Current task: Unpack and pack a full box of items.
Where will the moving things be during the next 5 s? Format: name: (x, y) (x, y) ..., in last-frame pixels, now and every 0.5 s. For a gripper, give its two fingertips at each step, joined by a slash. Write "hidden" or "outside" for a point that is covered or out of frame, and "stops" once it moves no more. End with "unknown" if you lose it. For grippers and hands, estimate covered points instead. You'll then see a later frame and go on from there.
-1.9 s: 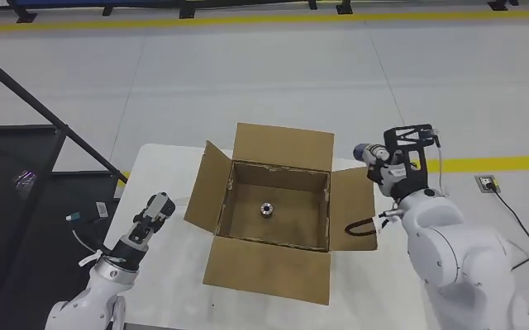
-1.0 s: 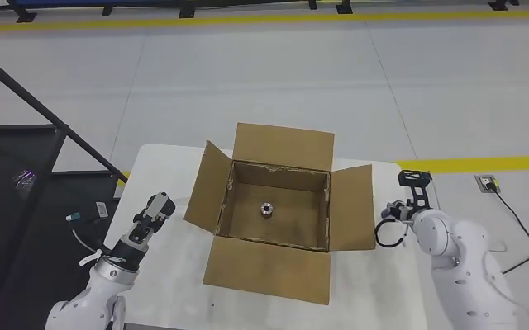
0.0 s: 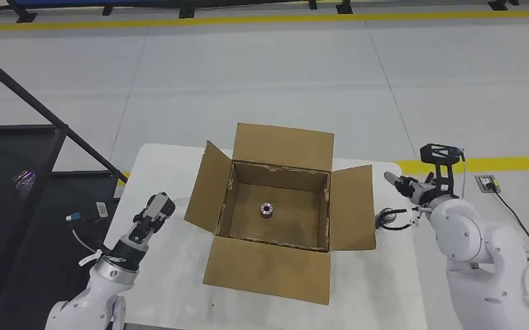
small metal cylinder: (266, 210) (266, 210) (266, 210) (264, 205) (267, 199) (310, 193) (406, 201) (396, 220) (386, 240) (378, 255) (378, 255)
robot's left gripper: (165, 198)/(162, 195) (154, 206)/(150, 199) stops
robot's right gripper: (382, 174)/(430, 180) (264, 206)/(307, 180) (246, 222)/(283, 202) (250, 217)/(273, 204) (249, 195)/(256, 191) (301, 181)/(311, 178) (400, 204)/(410, 205) (384, 242)/(393, 243) (373, 248)/(385, 250) (370, 230)/(404, 236) (350, 191)/(382, 195)

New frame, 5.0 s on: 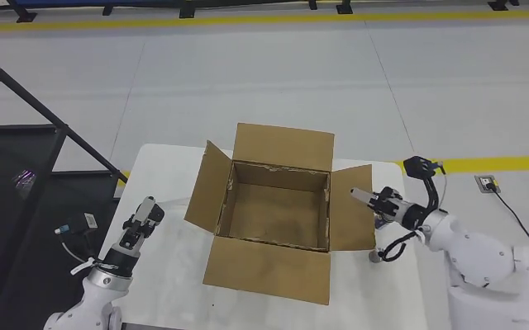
cardboard box: (277, 211) (270, 209) (264, 208) stops
small metal cylinder: (378, 255) (378, 255) (378, 255) (378, 255) (378, 255) (378, 255) (378, 255) (387, 234) (378, 204) (290, 190) hidden
clear tape strip: (187, 201) (179, 201) (174, 200) stops
robot's left gripper: (154, 206)/(150, 199) (154, 206)/(150, 199) (154, 206)/(150, 199) (154, 206)/(150, 199) (154, 206)/(150, 199) (154, 206)/(150, 199) (154, 206)/(150, 199) (154, 206)/(150, 199) (153, 206)/(149, 199) (121, 214)/(109, 208) (117, 217)/(103, 211)
robot's right gripper: (350, 191)/(382, 195) (324, 193)/(360, 194) (326, 184)/(365, 184) (348, 181)/(389, 184) (375, 199)/(428, 198) (363, 257)/(409, 245) (364, 254)/(399, 247) (378, 244)/(388, 242) (382, 191)/(395, 188) (268, 189)/(277, 181) (251, 210)/(258, 204)

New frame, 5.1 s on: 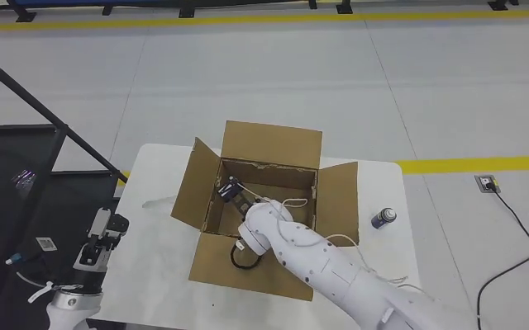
blue spray can: (384, 218) (384, 218) (384, 218) (384, 218) (384, 218) (384, 218) (389, 195) (347, 169) (295, 197) hidden hidden
robot's right gripper: (250, 211)/(257, 204) (250, 215)/(264, 204) (234, 203)/(264, 183) (289, 190)/(340, 171) (374, 196)/(430, 197) (367, 212)/(405, 212) (385, 192)/(398, 193) (350, 155)/(366, 152) (277, 194)/(288, 187) (272, 212)/(282, 206) (261, 215)/(289, 197)

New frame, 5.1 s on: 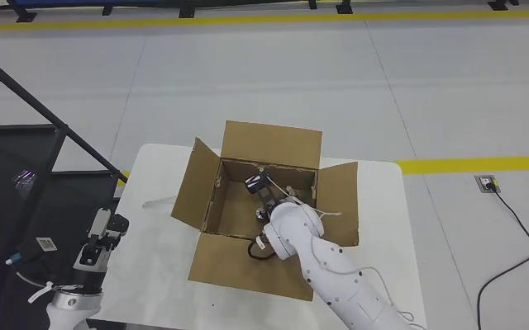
robot's left gripper: (117, 217)/(103, 211) (110, 217)/(100, 203) (147, 206)/(152, 189) (183, 209)/(186, 197) (206, 216)/(214, 208) (216, 214)/(229, 201) (201, 209)/(210, 195) (166, 246)/(172, 229) (195, 276)/(198, 267) (197, 270)/(192, 259) (193, 259)/(181, 243)
robot's right gripper: (259, 212)/(294, 191) (260, 201)/(310, 178) (290, 191)/(344, 181) (343, 191)/(377, 197) (320, 202)/(338, 196) (277, 203)/(295, 195) (268, 209)/(290, 200) (270, 204)/(293, 192) (304, 148)/(328, 156) (308, 137)/(328, 150) (314, 139)/(319, 151)

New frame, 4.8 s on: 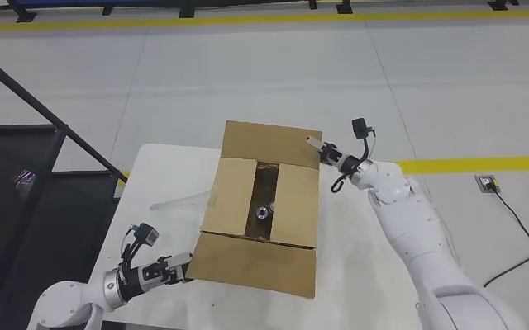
robot's left gripper: (196, 266)/(188, 254) (190, 243)/(171, 217) (203, 225)/(188, 198) (222, 222)/(212, 195) (218, 217)/(211, 198) (218, 216)/(215, 202) (214, 214)/(211, 200) (211, 210)/(206, 196) (157, 206)/(143, 187) (161, 216)/(152, 194) (186, 218)/(179, 193)
robot's right gripper: (308, 138)/(321, 151) (324, 140)/(321, 148) (328, 146)/(322, 147) (319, 165)/(316, 169) (301, 170)/(302, 182) (295, 185)/(300, 195) (297, 176)/(299, 186) (291, 182)/(297, 194) stops

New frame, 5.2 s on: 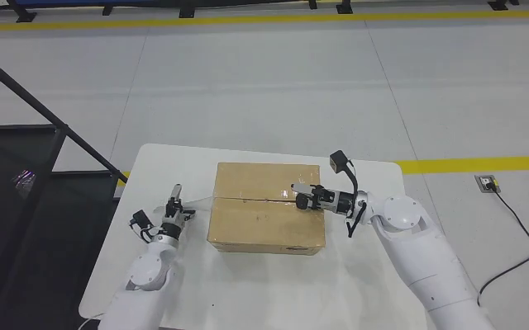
clear tape strip: (183, 205) (165, 194) (161, 181) (168, 175) (193, 180) (219, 185) (239, 193) (253, 206) stops
robot's left gripper: (188, 208)/(177, 184) (165, 189)/(144, 172) (162, 177)/(143, 166) (171, 173)/(156, 166) (191, 172)/(185, 166) (214, 175)/(218, 173) (229, 176)/(241, 175) (235, 177)/(248, 176) (236, 177)/(245, 172) (242, 178)/(251, 172) (246, 179)/(255, 171)
robot's right gripper: (293, 185)/(298, 198) (293, 185)/(298, 198) (300, 182)/(303, 195) (309, 183)/(309, 195) (318, 185)/(316, 197) (325, 186)/(321, 198) (328, 186)/(323, 198) (325, 189)/(326, 193) (312, 215)/(313, 202) (271, 263)/(281, 229) (246, 244)/(272, 215)

